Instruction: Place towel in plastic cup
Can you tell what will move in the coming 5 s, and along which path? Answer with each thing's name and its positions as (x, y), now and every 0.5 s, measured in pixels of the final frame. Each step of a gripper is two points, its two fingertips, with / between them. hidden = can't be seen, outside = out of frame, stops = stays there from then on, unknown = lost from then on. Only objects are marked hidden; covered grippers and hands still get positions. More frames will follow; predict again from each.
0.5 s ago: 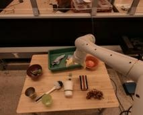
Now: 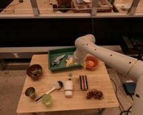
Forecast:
robot's right gripper: (82, 68)/(68, 67) (82, 68)/(68, 67) (82, 68)/(68, 67) (82, 68)/(68, 67) (83, 67)/(68, 66) (80, 58)/(66, 55) (74, 53)/(61, 47) (74, 53)/(60, 48) (67, 58)/(54, 54) (64, 60)/(52, 57) (65, 61)/(54, 57)

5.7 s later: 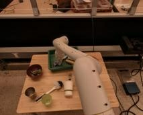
small grey towel: (59, 61) (58, 61) (57, 60) (56, 61) (55, 66) (56, 77) (56, 81) (51, 87) (48, 102) (46, 108) (46, 107)
robot's right gripper: (60, 61)/(57, 60) (59, 59)/(58, 59) (59, 58)/(58, 58) (58, 58)/(57, 58) (56, 63)/(55, 63) (57, 74)/(56, 74) (57, 76)/(56, 76) (52, 82)/(51, 82) (48, 97)/(46, 98) (46, 102)/(44, 103) (46, 101)/(44, 102)

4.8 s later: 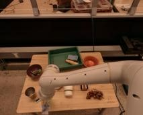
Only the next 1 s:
robot's right gripper: (45, 102)/(44, 103) (50, 99)/(41, 104) (53, 97)/(36, 106)

